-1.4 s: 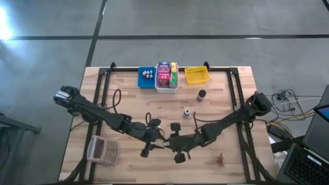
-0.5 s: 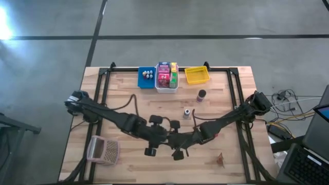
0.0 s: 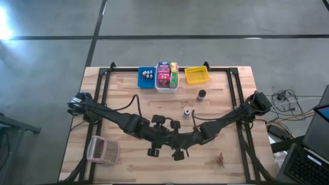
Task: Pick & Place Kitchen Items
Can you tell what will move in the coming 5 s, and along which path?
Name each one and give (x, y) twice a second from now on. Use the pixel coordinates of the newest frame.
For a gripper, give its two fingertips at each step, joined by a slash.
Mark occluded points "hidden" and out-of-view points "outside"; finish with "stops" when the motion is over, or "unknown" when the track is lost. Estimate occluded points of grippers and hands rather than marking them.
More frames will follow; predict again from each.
robot's left gripper: (167, 135)/(166, 142) (166, 137)/(165, 144) (166, 138)/(165, 145) (167, 139)/(166, 145) (166, 141)/(166, 144) (161, 138)/(161, 141) (154, 110)/(155, 112) (145, 85)/(147, 88) (142, 74)/(143, 75) (145, 75)/(147, 77) (145, 78)/(146, 79)
robot's right gripper: (164, 143)/(163, 140) (164, 143)/(163, 140) (164, 143)/(163, 140) (163, 143)/(163, 140) (163, 143)/(163, 140) (164, 144)/(163, 139) (170, 140)/(170, 135) (182, 130)/(182, 128) (194, 119)/(194, 118) (207, 110)/(207, 107) (209, 110)/(209, 106)

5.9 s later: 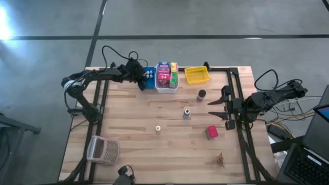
robot's left gripper: (146, 79)/(147, 80) (147, 78)/(148, 80) (146, 79)/(147, 80) (146, 79)/(147, 80) (146, 78)/(147, 81) (145, 73)/(147, 75) (152, 81)/(153, 84) (156, 97)/(156, 100) (156, 104)/(156, 108) stops
robot's right gripper: (209, 112)/(209, 105) (209, 113)/(208, 104) (209, 113)/(208, 104) (209, 113)/(208, 104) (209, 112)/(209, 105) (211, 109)/(210, 104) (200, 105)/(201, 102) (193, 114)/(195, 108) (191, 114)/(193, 109) (189, 114)/(191, 109) (186, 114)/(188, 109)

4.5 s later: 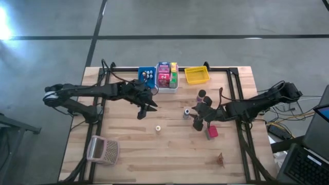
dark blue and white bottle: (187, 114) (187, 114) (187, 114) (183, 114) (179, 114) (175, 114) (175, 113) (174, 112) (170, 110) (164, 108) (158, 106)
robot's left gripper: (157, 106)/(157, 110) (157, 106)/(156, 110) (157, 106)/(156, 110) (155, 108)/(155, 112) (157, 107)/(157, 111) (162, 105)/(160, 113) (171, 108)/(169, 117) (178, 107)/(176, 116) (178, 109)/(176, 116) (176, 110)/(175, 115) (165, 106)/(164, 111)
robot's right gripper: (189, 114)/(191, 109) (186, 114)/(188, 109) (186, 112)/(187, 109) (186, 111)/(186, 110) (181, 111)/(181, 110) (177, 111)/(177, 110) (176, 110)/(176, 109) (176, 110)/(176, 109) (176, 110)/(176, 109) (176, 108)/(176, 106) (174, 112)/(175, 105)

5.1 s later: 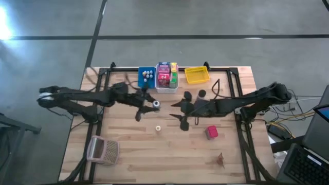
dark blue and white bottle: (157, 106) (149, 105) (147, 104) (147, 104) (147, 106) (149, 108) stops
robot's left gripper: (161, 104)/(160, 110) (150, 101)/(148, 107) (149, 101)/(148, 107) (149, 101)/(148, 107) (149, 101)/(148, 107) (150, 102)/(148, 111) (143, 103)/(140, 113) (141, 105)/(138, 116) (148, 102)/(145, 113) (149, 102)/(147, 113) (151, 101)/(149, 112)
robot's right gripper: (170, 114)/(171, 106) (154, 115)/(155, 106) (147, 110)/(149, 101) (144, 108)/(146, 101) (145, 107)/(146, 102) (148, 109)/(149, 104) (152, 114)/(153, 109) (154, 115)/(154, 110) stops

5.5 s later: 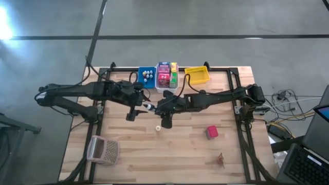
dark blue and white bottle: (151, 108) (151, 108) (151, 108) (151, 108) (150, 108) (149, 106) (148, 97) (147, 87) (146, 80) stops
robot's left gripper: (150, 101)/(148, 112) (152, 104)/(150, 112) (150, 104)/(149, 111) (151, 104)/(149, 111) (150, 105)/(149, 110) (147, 103)/(147, 108) (142, 86)/(142, 91) (139, 78)/(140, 82) (142, 73)/(143, 77) stops
robot's right gripper: (155, 113)/(156, 108) (155, 113)/(155, 108) (155, 113)/(155, 108) (155, 113)/(156, 108) (155, 113)/(156, 108) (155, 113)/(156, 107) (164, 116)/(165, 109) (176, 104)/(177, 100) (191, 93)/(192, 91) (194, 88)/(195, 86) (194, 87)/(195, 84)

